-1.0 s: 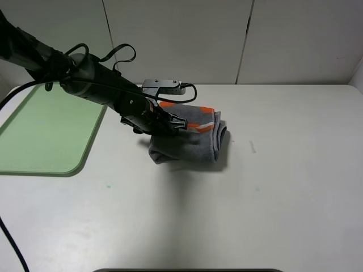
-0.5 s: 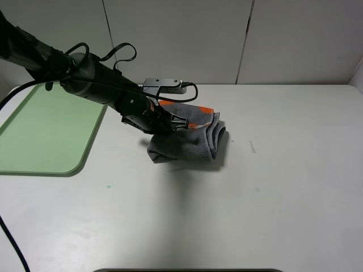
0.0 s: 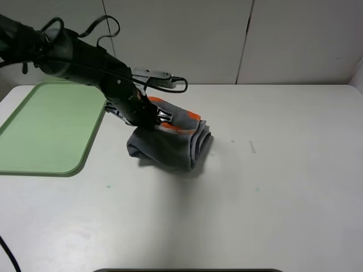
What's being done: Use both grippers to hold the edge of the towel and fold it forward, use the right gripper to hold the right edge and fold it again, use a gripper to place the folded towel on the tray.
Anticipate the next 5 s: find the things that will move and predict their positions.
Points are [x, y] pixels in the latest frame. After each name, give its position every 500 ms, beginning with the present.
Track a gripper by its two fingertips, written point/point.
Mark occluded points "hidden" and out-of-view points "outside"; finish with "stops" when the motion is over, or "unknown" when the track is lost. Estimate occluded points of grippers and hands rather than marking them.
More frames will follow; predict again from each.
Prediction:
gray towel with orange and white stripes: [170, 135] [124, 124] [86, 117] [62, 117] [54, 119] [52, 120] [50, 124] [49, 128] stops
left gripper: [157, 126]/[154, 130] [111, 109]/[109, 113] [73, 100]/[70, 104] [49, 103]/[47, 107] [42, 106]/[39, 110] [40, 106]/[38, 110] [46, 108]/[26, 107] [51, 111]/[14, 104] [56, 106]/[8, 95] [48, 100]/[4, 96] [23, 117]/[0, 119]

